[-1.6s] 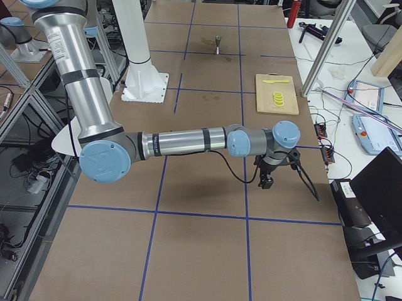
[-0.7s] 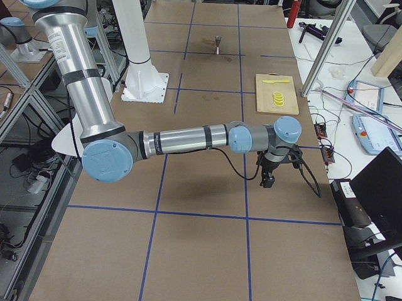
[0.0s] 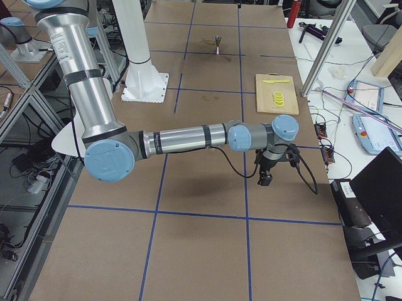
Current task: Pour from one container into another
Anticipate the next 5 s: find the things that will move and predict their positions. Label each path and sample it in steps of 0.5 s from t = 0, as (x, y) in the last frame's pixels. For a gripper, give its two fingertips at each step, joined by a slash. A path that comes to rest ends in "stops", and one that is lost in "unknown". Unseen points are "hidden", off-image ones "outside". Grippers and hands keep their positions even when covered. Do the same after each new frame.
robot's left gripper: (241, 9)/(237, 13) (238, 29)/(233, 35) (228, 22)/(224, 27) (222, 21)/(220, 25) (216, 26)/(215, 32) (213, 33)/(211, 39) (213, 39)/(211, 46) (213, 45)/(212, 51) (214, 45)/(214, 51) stops
robot's right gripper: (256, 164)/(260, 183) (255, 165)/(258, 184) (255, 163)/(258, 182) (250, 160)/(254, 179) stops

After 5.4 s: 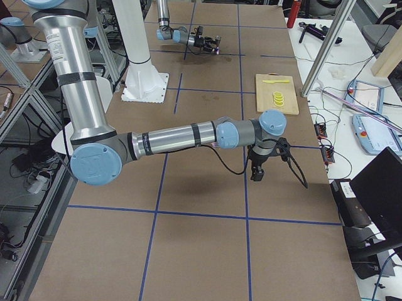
robot's right gripper: (249, 160)/(253, 179) (250, 159)/(254, 178) (250, 158)/(254, 177) (250, 159)/(254, 178) (250, 159)/(254, 178) (250, 158)/(254, 177) (245, 150)/(251, 168) (229, 126)/(232, 142) (216, 113)/(218, 128) (204, 117)/(205, 130) (202, 124)/(202, 136)

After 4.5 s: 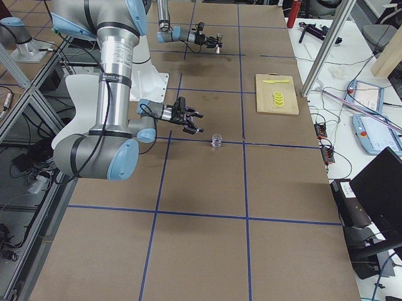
steel jigger: (219, 43) (219, 43) (219, 44) (219, 44) (219, 44) (219, 44) (218, 44) (218, 45) (218, 48) (217, 51) (217, 54)
small clear glass cup: (217, 140) (217, 140) (217, 140) (217, 140) (217, 140) (217, 140) (217, 139) (217, 134) (218, 121) (220, 103) (219, 87)
robot's left gripper: (220, 48)/(220, 50) (220, 49)/(220, 50) (220, 49)/(220, 50) (220, 49)/(220, 50) (220, 49)/(220, 50) (220, 49)/(220, 50) (220, 49)/(220, 50) (220, 49)/(220, 51) (219, 55)/(218, 56) (219, 58)/(218, 59) (219, 61)/(218, 63)
robot's right gripper: (204, 117)/(205, 130) (202, 124)/(202, 137) (204, 126)/(204, 139) (210, 130)/(209, 143) (216, 134)/(215, 146) (221, 137)/(220, 149) (223, 140)/(222, 148) (223, 136)/(223, 142) (224, 125)/(224, 131) (225, 103)/(227, 109) (224, 86)/(226, 91)

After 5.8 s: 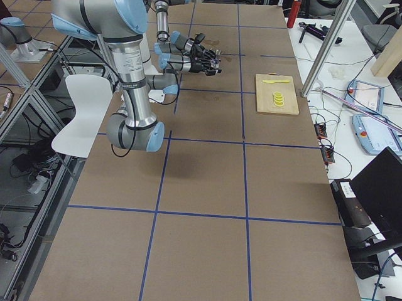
steel jigger: (216, 59) (216, 61) (215, 64) (215, 66) (215, 69) stops
small clear glass cup: (215, 64) (217, 60) (219, 57) (219, 56) (219, 56) (219, 56) (220, 57) (221, 58) stops
robot's left gripper: (218, 66)/(217, 67) (218, 67)/(217, 69) (218, 69)/(217, 71) (218, 73)/(217, 74) (218, 75)/(217, 77) stops
robot's right gripper: (219, 67)/(222, 71) (220, 62)/(223, 66) (222, 61)/(225, 64) (221, 60)/(225, 62) (222, 59)/(225, 61) (221, 61)/(225, 61) (221, 63)/(225, 63) (222, 64)/(227, 63) (224, 65)/(228, 62) stops

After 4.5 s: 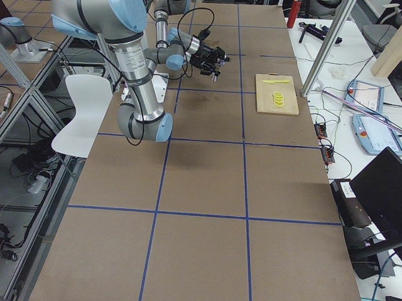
steel jigger: (216, 71) (216, 71) (216, 71) (216, 71) (216, 71) (216, 71) (216, 71) (217, 68) (216, 59) (215, 47) (215, 34)
small clear glass cup: (222, 60) (223, 59) (223, 59) (224, 58) (224, 58) (224, 58) (224, 59) (225, 61) (226, 66) (228, 73) (229, 79)
robot's left gripper: (218, 77)/(217, 79) (218, 77)/(217, 79) (218, 77)/(217, 79) (218, 77)/(217, 79) (218, 77)/(217, 79) (218, 77)/(217, 79) (218, 77)/(217, 79) (219, 75)/(217, 77) (219, 65)/(218, 67) (218, 54)/(217, 56) (216, 38)/(215, 39)
robot's right gripper: (225, 64)/(229, 61) (226, 63)/(230, 60) (227, 62)/(231, 57) (227, 62)/(231, 57) (227, 63)/(231, 57) (227, 62)/(231, 57) (227, 62)/(232, 56) (228, 63)/(232, 62) (228, 70)/(231, 72) (231, 77)/(235, 79) (231, 81)/(234, 85)

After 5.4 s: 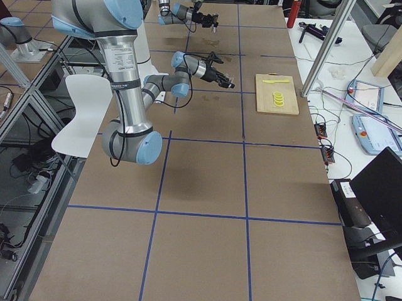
steel jigger: (215, 23) (211, 26) (208, 28) (206, 30) (206, 32) (207, 32) (208, 33) (208, 35) stops
robot's left gripper: (216, 29)/(215, 30) (213, 31)/(213, 33) (209, 34)/(208, 35) (208, 36)/(207, 37) (208, 38)/(207, 39) (208, 37)/(208, 39) (210, 38)/(209, 40) (210, 40)/(209, 42) stops

